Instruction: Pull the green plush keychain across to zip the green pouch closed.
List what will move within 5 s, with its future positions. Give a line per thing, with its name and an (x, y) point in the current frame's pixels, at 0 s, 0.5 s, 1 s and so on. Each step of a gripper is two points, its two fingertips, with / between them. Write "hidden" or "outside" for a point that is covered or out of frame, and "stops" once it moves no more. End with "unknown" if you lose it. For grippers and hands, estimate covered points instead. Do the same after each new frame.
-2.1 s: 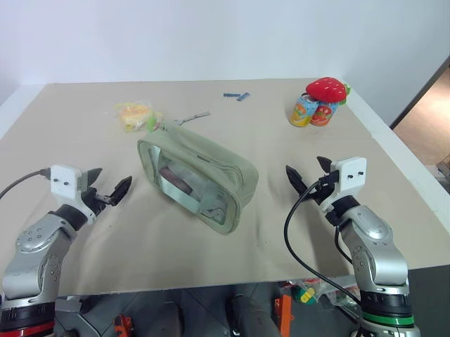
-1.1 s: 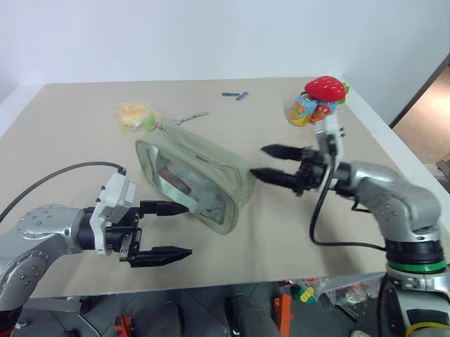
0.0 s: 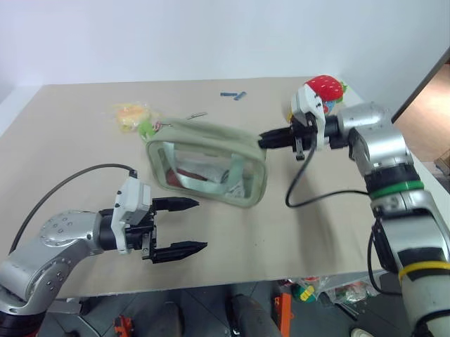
green pouch with clear window: (207, 162) (218, 156) (216, 157) (216, 157) (214, 157) (207, 179) (210, 159) (213, 171) (213, 171) (211, 172) (210, 173)
green plush ring keychain: (146, 130) (155, 131) (153, 133) (153, 133) (152, 128) (132, 166) (140, 139) (145, 152) stops
left gripper: (200, 203)/(208, 244) (204, 204)/(214, 245) (209, 192)/(217, 232) (210, 190)/(219, 230) (209, 189)/(219, 228) (208, 192)/(218, 231) (207, 193)/(217, 232) (190, 177)/(204, 211) (135, 140)/(157, 163) (132, 144)/(149, 162) (139, 152)/(146, 159)
right gripper: (257, 143)/(259, 136) (266, 115)/(270, 104) (266, 147)/(274, 121) (255, 159)/(263, 142) (252, 155)/(260, 149) (251, 159)/(259, 150) (252, 149)/(261, 141) (256, 164)/(264, 157) (258, 168)/(265, 161) (256, 171)/(263, 163) (255, 173)/(262, 165)

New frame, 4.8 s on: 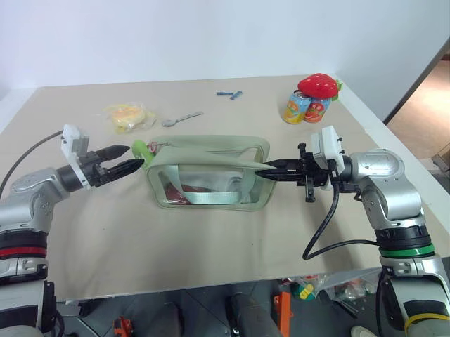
green pouch with clear window: (210, 173) (210, 174) (210, 174) (210, 175) (209, 175) (208, 176) (209, 175) (212, 174) (217, 175) (219, 175) (223, 171)
green plush ring keychain: (143, 154) (144, 147) (167, 136) (181, 134) (180, 139) (178, 143) (177, 141) (179, 140) (184, 140) (186, 140) (195, 131)
left gripper: (130, 147)/(145, 161) (140, 142)/(144, 147) (162, 125)/(164, 131) (163, 123)/(168, 136) (143, 131)/(153, 156) (137, 145)/(148, 169) (149, 160)/(157, 170) (156, 163)/(161, 167) (161, 163)/(166, 167) (162, 162)/(168, 166) (166, 157)/(172, 161)
right gripper: (255, 172)/(262, 164) (255, 173)/(262, 165) (255, 173)/(262, 165) (254, 172)/(261, 164) (253, 172)/(260, 163) (251, 171)/(258, 163) (250, 175)/(256, 161) (234, 172)/(236, 139) (200, 157)/(202, 117) (178, 163)/(179, 126) (190, 149)/(192, 122)

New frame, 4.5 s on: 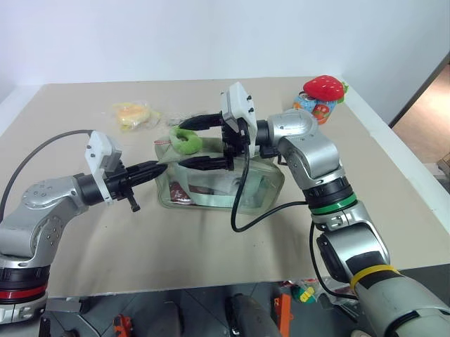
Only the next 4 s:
green pouch with clear window: (219, 175) (223, 171) (226, 167) (229, 164) (229, 163) (227, 161) (228, 160) (230, 161) (233, 162)
green plush ring keychain: (186, 140) (195, 131) (205, 121) (214, 113) (224, 111) (245, 106) (280, 106) (296, 127) (292, 161)
left gripper: (162, 162)/(168, 166) (166, 157)/(172, 161) (170, 152)/(175, 155) (174, 148)/(179, 151) (173, 150)/(178, 153) (171, 151)/(176, 153) (172, 150)/(177, 153) (174, 150)/(180, 153) (178, 150)/(183, 153)
right gripper: (178, 163)/(179, 126) (190, 149)/(192, 122) (203, 135)/(206, 118) (215, 124)/(218, 115) (225, 121)/(229, 113) (246, 114)/(249, 106) (280, 114)/(284, 107) (296, 135)/(300, 129) (292, 168)/(294, 162)

